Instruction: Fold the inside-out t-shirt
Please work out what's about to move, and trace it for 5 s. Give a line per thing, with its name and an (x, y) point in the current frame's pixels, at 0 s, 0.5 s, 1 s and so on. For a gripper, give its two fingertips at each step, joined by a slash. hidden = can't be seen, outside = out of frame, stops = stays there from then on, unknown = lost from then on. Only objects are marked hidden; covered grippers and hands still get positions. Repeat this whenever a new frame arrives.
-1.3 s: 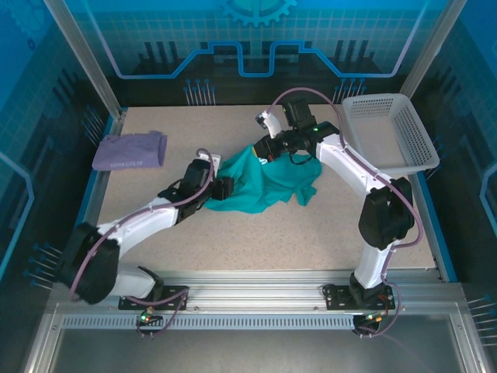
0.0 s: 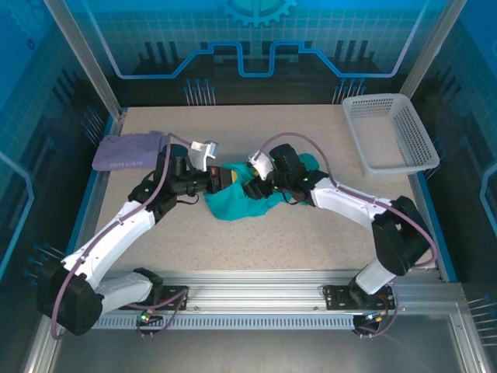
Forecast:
robot's left gripper: (236, 175)/(236, 175) (209, 163)/(210, 163) (199, 178)/(217, 175) (238, 188)/(244, 185) (243, 185)/(243, 185) (243, 183)/(243, 183) (242, 182)/(242, 182) (242, 182)/(242, 182) (242, 183)/(242, 183) (241, 185)/(241, 185) (231, 195)/(235, 196)
robot's right gripper: (244, 186)/(254, 176) (253, 171)/(253, 171) (252, 172)/(253, 172) (253, 174)/(253, 174) (271, 170)/(272, 170) (274, 182)/(283, 176) (261, 181)/(270, 172) (259, 179)/(265, 173) (260, 175)/(264, 171) (266, 164)/(266, 164) (263, 152)/(263, 152)

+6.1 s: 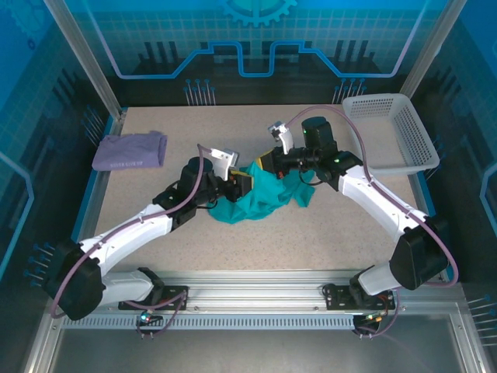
robot's left gripper: (247, 176)/(253, 179) (250, 176)/(250, 176) (249, 172)/(249, 172) (252, 173)/(252, 173) (246, 170)/(246, 170) (221, 162)/(221, 162) (215, 168)/(223, 167) (240, 180)/(248, 180) (247, 177)/(247, 177) stops
robot's right gripper: (257, 161)/(257, 161) (258, 161)/(258, 161) (266, 167)/(274, 162) (249, 200)/(262, 190) (264, 181)/(266, 180) (254, 184)/(254, 184) (249, 185)/(249, 185) (249, 185)/(249, 185) (249, 188)/(250, 188) (259, 168)/(263, 165) (251, 201)/(261, 190)

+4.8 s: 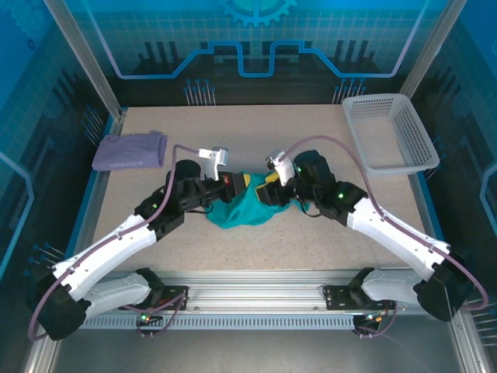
teal t-shirt: (256, 196) (256, 194) (258, 190) (259, 197) (260, 200) (260, 202) stops
robot's left gripper: (248, 177)/(248, 177) (247, 174)/(247, 174) (234, 167)/(235, 167) (227, 159)/(232, 158) (228, 174)/(242, 176) (232, 173)/(238, 173) (227, 172)/(237, 174) (243, 179)/(248, 181) (248, 177)/(254, 178) (251, 177)/(252, 177) (248, 175)/(248, 175)
robot's right gripper: (257, 189)/(267, 181) (241, 193)/(254, 184) (253, 178)/(254, 177) (252, 187)/(252, 186) (253, 185)/(253, 185) (256, 188)/(256, 188) (256, 188)/(256, 187) (256, 187)/(256, 187) (256, 187)/(256, 187) (256, 187)/(256, 186) (258, 184)/(259, 182)

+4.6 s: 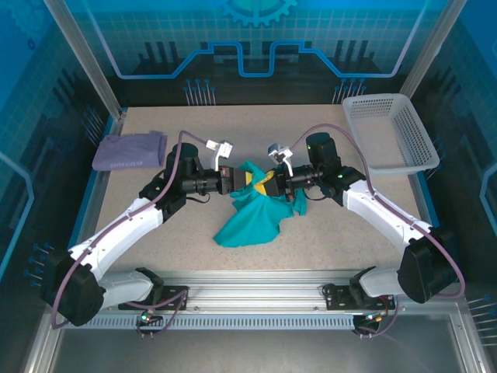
teal t-shirt: (261, 205) (262, 205) (262, 207) (263, 205) (266, 212) (269, 217) (269, 218) (269, 217) (269, 216) (260, 162) (262, 159)
robot's left gripper: (251, 177)/(252, 177) (246, 175)/(246, 175) (244, 180)/(244, 180) (238, 168)/(244, 170) (222, 186)/(239, 189) (223, 210)/(240, 211) (219, 212)/(238, 213) (231, 201)/(248, 201) (243, 203)/(249, 203) (229, 167)/(229, 167) (221, 183)/(226, 184)
robot's right gripper: (256, 187)/(256, 186) (259, 181)/(261, 178) (268, 174)/(268, 174) (271, 181)/(271, 181) (296, 205)/(296, 205) (300, 211)/(311, 208) (285, 225)/(293, 222) (297, 196)/(311, 195) (291, 175)/(301, 175) (291, 123)/(292, 123) (312, 147)/(312, 147)

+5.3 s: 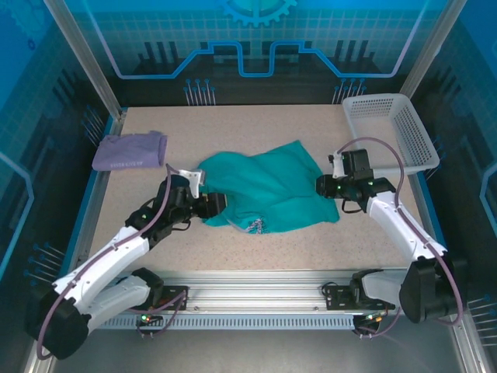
teal t-shirt: (269, 191) (269, 191) (269, 191) (269, 191) (269, 191) (269, 190) (269, 190) (272, 191) (275, 195) (270, 202) (268, 205)
robot's left gripper: (209, 197)/(224, 198) (195, 199)/(210, 192) (195, 194)/(210, 187) (212, 195)/(226, 192) (213, 191)/(227, 189) (215, 182)/(224, 181) (215, 178)/(225, 177) (221, 175)/(221, 175) (222, 175)/(223, 175) (228, 187)/(228, 187) (228, 188)/(228, 188)
robot's right gripper: (318, 185)/(326, 185) (245, 197)/(256, 190) (235, 195)/(236, 195) (257, 181)/(257, 181) (259, 182)/(259, 182) (258, 180)/(258, 180) (258, 180)/(258, 180) (259, 177)/(259, 177) (278, 174)/(278, 173) (274, 194)/(279, 190) (254, 207)/(261, 192)

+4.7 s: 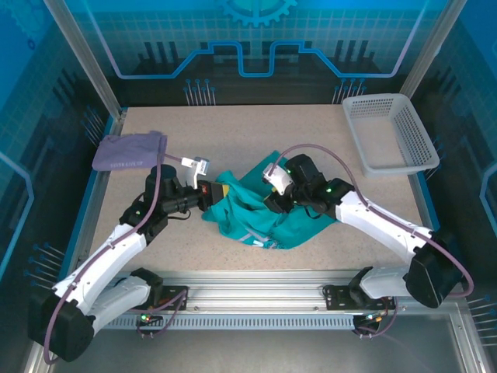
robot's left gripper: (228, 187)/(228, 187) (228, 188)/(228, 188) (218, 184)/(218, 184) (209, 184)/(218, 185) (238, 197)/(246, 201) (249, 194)/(250, 194) (252, 189)/(252, 189) (251, 189)/(251, 189) (226, 180)/(226, 180) (228, 189)/(230, 190) (228, 187)/(234, 190)
robot's right gripper: (267, 200)/(274, 191) (247, 202)/(255, 187) (255, 184)/(255, 184) (247, 180)/(247, 180) (248, 178)/(249, 178) (255, 177)/(256, 177) (267, 175)/(275, 170) (253, 192)/(258, 187) (261, 184)/(261, 184) (251, 184)/(251, 184) (253, 182)/(253, 182)

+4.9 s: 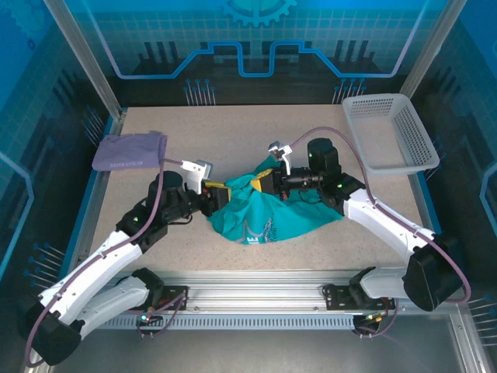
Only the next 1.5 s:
robot's left gripper: (223, 187)/(231, 190) (243, 190)/(247, 192) (245, 185)/(251, 187) (248, 185)/(249, 185)

